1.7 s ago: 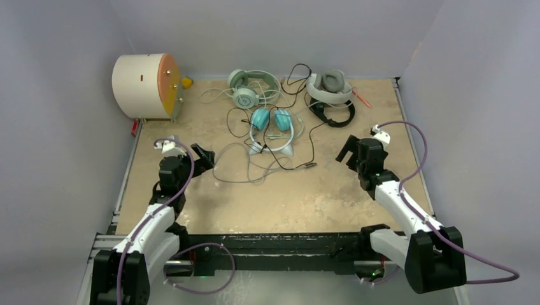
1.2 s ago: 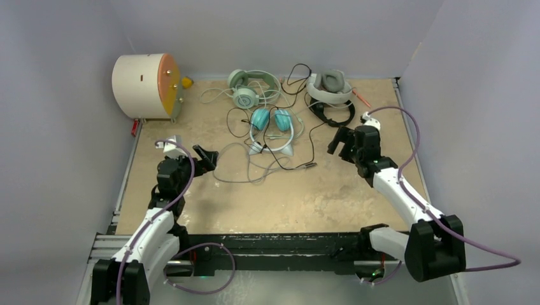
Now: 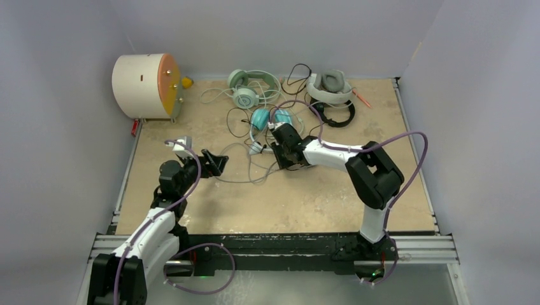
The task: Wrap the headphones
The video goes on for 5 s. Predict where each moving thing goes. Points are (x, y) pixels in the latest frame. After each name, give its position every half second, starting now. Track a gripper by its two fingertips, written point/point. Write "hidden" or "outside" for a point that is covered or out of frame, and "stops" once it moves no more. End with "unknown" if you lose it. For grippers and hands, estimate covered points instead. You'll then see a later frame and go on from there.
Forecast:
teal cat-ear headphones: (272, 131) (272, 131) (272, 131) (272, 131) (281, 138) (295, 146) (309, 141) (279, 161) (258, 169) (251, 176) (251, 176)
grey USB cable: (257, 164) (260, 164) (262, 164) (262, 164) (263, 167) (265, 170) (273, 177) (274, 186) (277, 192) (279, 197) (279, 197)
black headset's cable: (300, 141) (319, 139) (334, 137) (334, 137) (334, 137) (334, 137) (334, 135) stops
robot's left gripper: (209, 157)/(227, 157) (212, 159)/(230, 159) (220, 154)/(239, 152) (207, 162)/(228, 154) (206, 163)/(227, 155) (209, 161)/(229, 153) (225, 157)/(243, 154) (212, 146)/(232, 143) (207, 160)/(229, 153) (206, 160)/(227, 154) (203, 161)/(224, 154)
robot's right gripper: (281, 164)/(286, 162) (314, 141)/(314, 141) (342, 132)/(358, 138) (289, 137)/(307, 136) (286, 141)/(299, 141) (317, 143)/(318, 143) (363, 127)/(365, 127) (301, 157)/(302, 157) (267, 155)/(274, 152) (264, 172)/(272, 170) (282, 161)/(292, 161)

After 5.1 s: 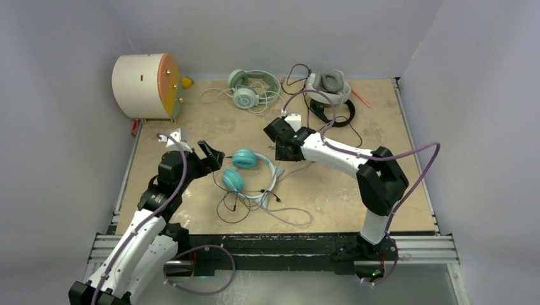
teal cat-ear headphones: (251, 176) (251, 176) (251, 176) (251, 176) (245, 173) (207, 153) (182, 138) (171, 131) (173, 131) (177, 134) (180, 137)
grey USB cable: (279, 197) (281, 196) (289, 188) (298, 181) (295, 180) (279, 176) (287, 177) (281, 178) (272, 178) (271, 178) (277, 180)
black headset's cable: (335, 131) (334, 130) (332, 122) (340, 123) stops
robot's left gripper: (202, 160)/(223, 153) (211, 158)/(231, 153) (234, 168)/(253, 166) (260, 169)/(283, 172) (268, 182)/(274, 184) (220, 137)/(222, 136) (191, 130)/(193, 129) (192, 122)/(194, 121) (196, 124)/(198, 123) (202, 128)/(204, 128) (204, 129)/(206, 129)
robot's right gripper: (282, 156)/(292, 156) (285, 159)/(285, 159) (354, 143)/(354, 143) (373, 147)/(373, 147) (375, 148)/(375, 148) (400, 147)/(400, 147) (386, 139)/(391, 146) (301, 148)/(323, 147) (263, 170)/(283, 163) (267, 168)/(287, 168) (275, 168)/(285, 168)

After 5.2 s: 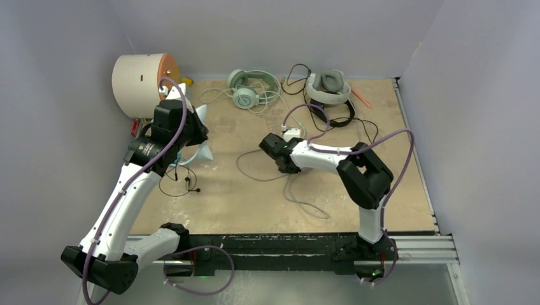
teal cat-ear headphones: (180, 137) (184, 141) (220, 147) (264, 161) (291, 174) (296, 176) (295, 176) (290, 160) (287, 140) (289, 148) (292, 159)
grey USB cable: (283, 181) (348, 178) stops
robot's left gripper: (204, 130)/(206, 129) (210, 132)/(211, 132) (246, 139)/(248, 139) (279, 153)/(280, 152) (266, 152)/(280, 151) (244, 156)/(261, 158) (239, 158)/(255, 160) (247, 158)/(261, 164) (262, 165)/(272, 173) (275, 179)/(282, 184) (288, 155)/(288, 156)
robot's right gripper: (292, 168)/(295, 168) (367, 154)/(372, 159) (330, 143)/(349, 149) (311, 153)/(326, 153) (302, 159)/(316, 161) (308, 169)/(326, 175) (311, 184)/(319, 188) (318, 158)/(318, 158) (314, 135)/(314, 135) (313, 134)/(313, 134) (316, 150)/(316, 150)

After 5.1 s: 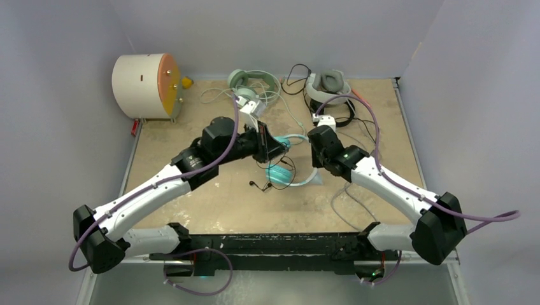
teal cat-ear headphones: (293, 162) (304, 145) (315, 127) (313, 120) (307, 115) (304, 121) (309, 101) (308, 82) (314, 72) (324, 73) (334, 78)
robot's left gripper: (286, 147)/(287, 147) (237, 145)/(238, 145) (210, 151)/(211, 150) (221, 156)/(237, 159) (235, 145)/(248, 155) (238, 150)/(250, 158) (245, 144)/(257, 150) (271, 139)/(282, 150) (287, 132)/(293, 138) (298, 147)/(298, 148) (310, 167)/(311, 168)
robot's right gripper: (317, 156)/(317, 156) (324, 155)/(324, 155) (347, 132)/(347, 132) (354, 93)/(354, 93) (336, 101)/(336, 101) (326, 131)/(327, 131) (335, 110)/(335, 110) (333, 95)/(333, 95) (336, 88)/(336, 88) (354, 81)/(354, 81) (350, 100)/(350, 100)

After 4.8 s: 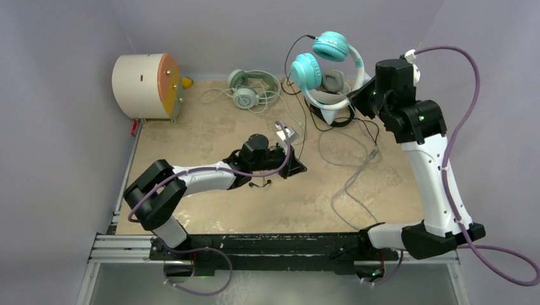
teal cat-ear headphones: (331, 76) (338, 79) (352, 78) (341, 113) (331, 134) (316, 141) (298, 159) (295, 161) (292, 162) stops
robot's left gripper: (306, 167)/(306, 168) (321, 178)/(321, 178) (328, 195)/(328, 196) (309, 186)/(310, 187) (295, 163)/(296, 164) (282, 154)/(283, 155) (275, 144)/(276, 145) (268, 152)/(269, 153) (260, 156)/(261, 156) (261, 145)/(262, 146) (272, 148)/(272, 149)
robot's right gripper: (352, 95)/(352, 95) (358, 102)/(358, 102) (374, 102)/(374, 102) (365, 122)/(366, 122) (356, 142)/(357, 142) (339, 135)/(340, 135) (320, 150)/(320, 150) (321, 149)/(321, 149) (316, 150)/(316, 150) (310, 159)/(310, 159) (310, 158)/(310, 158)

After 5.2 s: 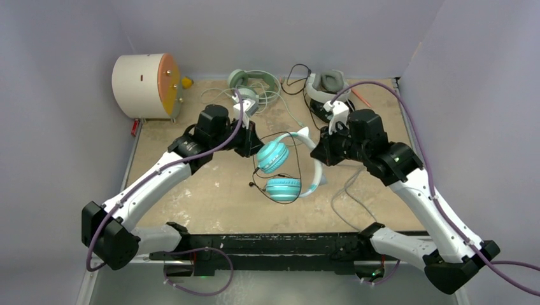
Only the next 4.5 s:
teal cat-ear headphones: (290, 165) (289, 149) (287, 135) (282, 124) (299, 111) (329, 100) (326, 115) (312, 140) (312, 134) (318, 115)
robot's left gripper: (266, 147)/(267, 148) (269, 150)/(270, 151) (274, 156)/(275, 157) (282, 157)/(282, 157) (286, 164)/(287, 165) (291, 171)/(292, 171) (286, 163)/(287, 164) (277, 141)/(279, 142) (270, 150)/(275, 153) (253, 142)/(271, 150)
robot's right gripper: (313, 152)/(313, 152) (316, 138)/(316, 138) (312, 129)/(312, 129) (298, 127)/(298, 127) (330, 114)/(330, 114) (355, 115)/(355, 115) (355, 118)/(355, 118) (334, 138)/(334, 138) (337, 140)/(337, 140) (345, 122)/(345, 122)

